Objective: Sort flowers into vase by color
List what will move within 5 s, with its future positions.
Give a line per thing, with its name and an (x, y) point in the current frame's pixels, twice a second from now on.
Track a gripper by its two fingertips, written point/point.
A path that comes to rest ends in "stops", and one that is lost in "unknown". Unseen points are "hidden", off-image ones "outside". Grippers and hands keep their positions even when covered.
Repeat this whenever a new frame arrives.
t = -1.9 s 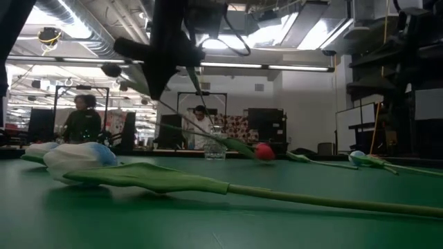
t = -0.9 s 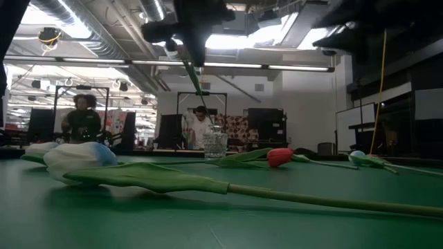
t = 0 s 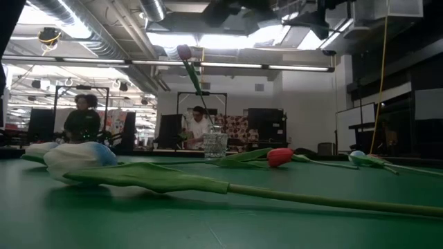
pink tulip: (258, 12) (269, 7) (269, 6) (269, 4) (270, 4) (278, 6) (290, 8) (287, 3) (286, 1) (280, 2) (267, 4)
robot's left gripper: (268, 17)/(268, 17) (285, 1)/(285, 1) outside outside outside/(287, 0) outside outside outside outside outside outside
robot's right gripper: (276, 2)/(279, 28) outside/(273, 16) outside/(271, 17) outside/(269, 12) (270, 6)/(269, 7) (270, 8)/(269, 9) outside/(265, 1) outside outside outside outside

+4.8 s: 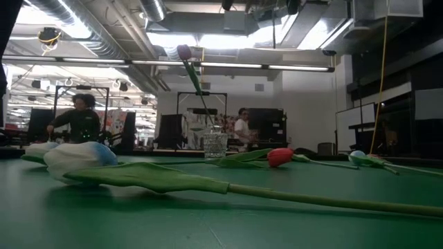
pink tulip: (273, 3) (258, 5) hidden hidden hidden hidden hidden hidden hidden hidden hidden
robot's right gripper: outside outside outside outside outside outside outside outside/(278, 2) outside/(278, 3) outside/(279, 6) outside/(280, 12)

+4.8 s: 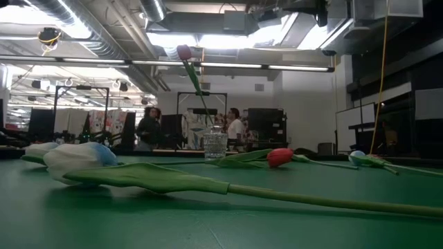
robot's right gripper: outside/(280, 12) outside/(282, 18) (279, 0)/(284, 23) (280, 2)/(285, 24) (280, 2)/(285, 24) (276, 8)/(281, 30) (270, 11)/(276, 32) stops

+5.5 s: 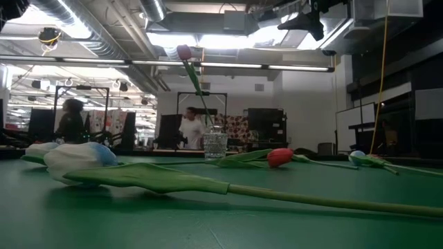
robot's left gripper: outside outside outside outside outside outside outside outside outside outside (79, 24)/outside
robot's right gripper: (271, 9)/(276, 31) (271, 10)/(276, 31) (271, 10)/(276, 31) (271, 9)/(275, 30) (272, 7)/(275, 29) (272, 7)/(275, 29) (272, 7)/(275, 29) (272, 7)/(275, 29) (272, 7)/(275, 28) (272, 7)/(275, 28) (276, 32)/(285, 47)

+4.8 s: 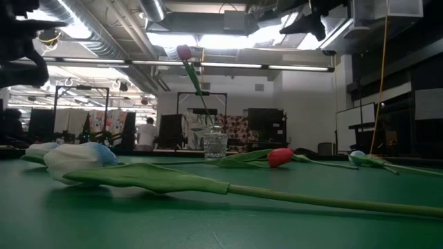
tulip with light green stem: (310, 160) (310, 160) (310, 160) (310, 160) (310, 160) (310, 160) (310, 160) (310, 160) (309, 150) (298, 97) (286, 45)
robot's left gripper: (65, 22)/outside (91, 0)/outside outside outside outside outside outside outside outside outside outside
robot's right gripper: (272, 17)/(278, 36) (293, 61)/(308, 70) (297, 113)/(314, 114) (296, 135)/(314, 136) (296, 156)/(313, 155) (299, 159)/(310, 159) (302, 166)/(313, 166) (303, 165)/(308, 166) (302, 163)/(303, 163) (277, 119)/(277, 120) (252, 45)/(252, 45)

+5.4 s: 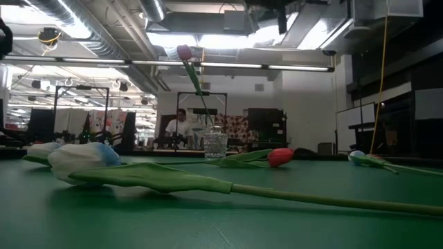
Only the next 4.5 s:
robot's right gripper: (240, 1)/(240, 2) outside outside outside outside outside outside outside outside outside

